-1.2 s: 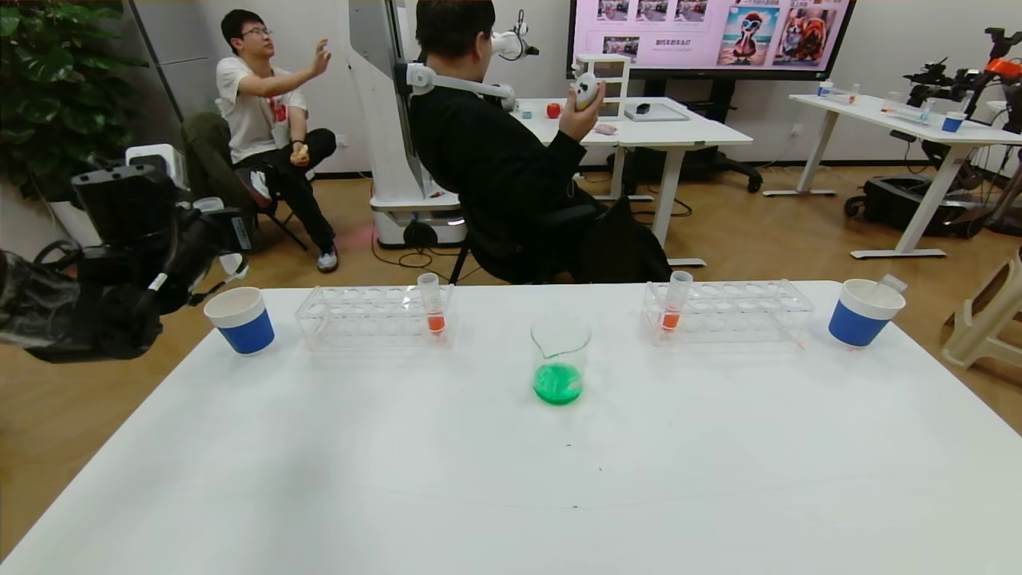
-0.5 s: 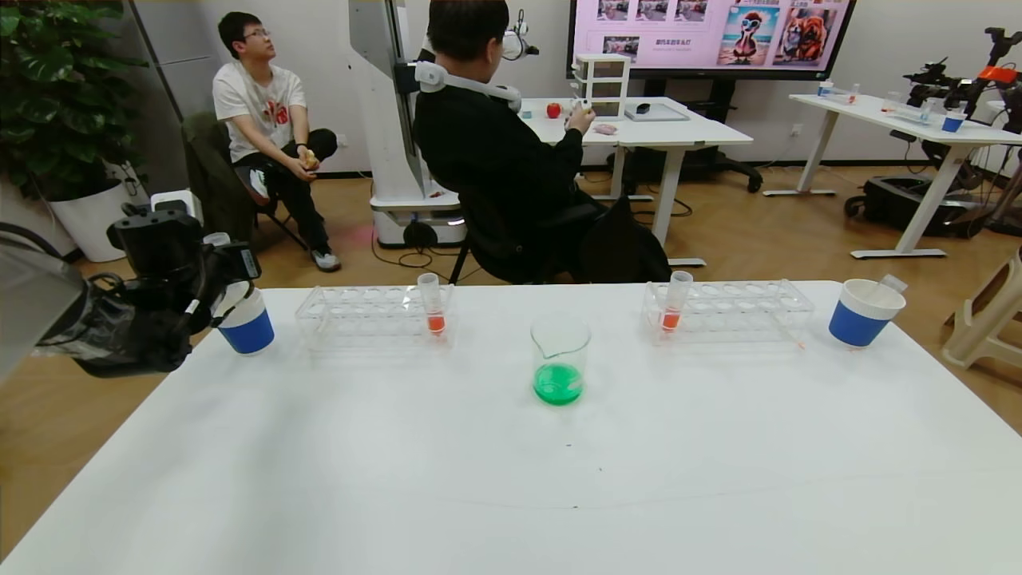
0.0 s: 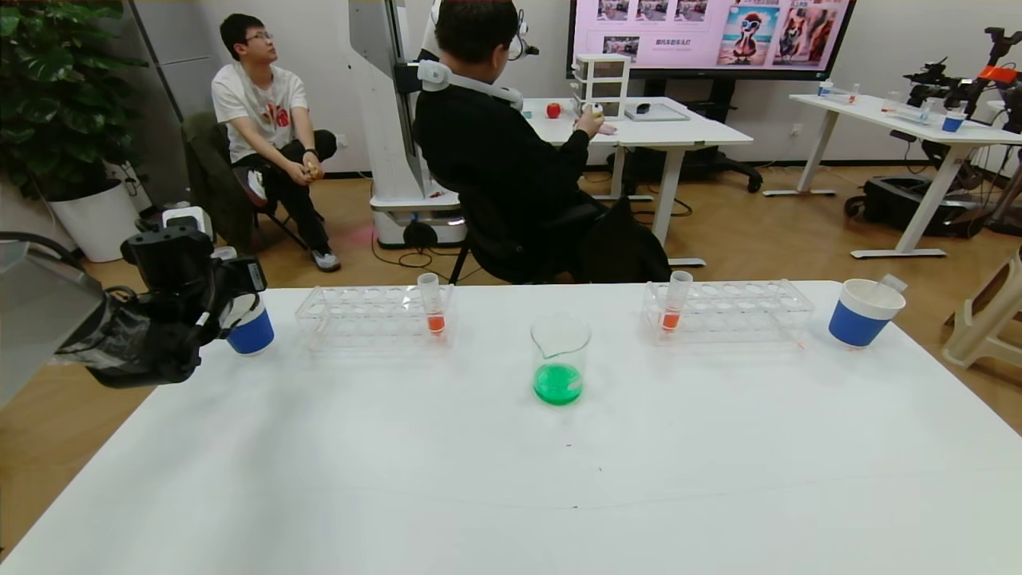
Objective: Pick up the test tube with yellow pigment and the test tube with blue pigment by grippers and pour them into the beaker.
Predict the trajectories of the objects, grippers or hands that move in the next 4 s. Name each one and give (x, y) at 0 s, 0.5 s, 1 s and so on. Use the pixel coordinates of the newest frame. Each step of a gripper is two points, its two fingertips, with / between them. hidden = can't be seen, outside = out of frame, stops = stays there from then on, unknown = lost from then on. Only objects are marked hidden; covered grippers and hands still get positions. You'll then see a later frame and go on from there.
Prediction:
empty clear test tube: (236, 289) (240, 304) (244, 313) stops
left gripper: (246, 267)/(220, 270) (252, 281)/(224, 284) (271, 273)/(200, 281) (286, 218)/(201, 220) (280, 172)/(173, 164) outside outside outside outside

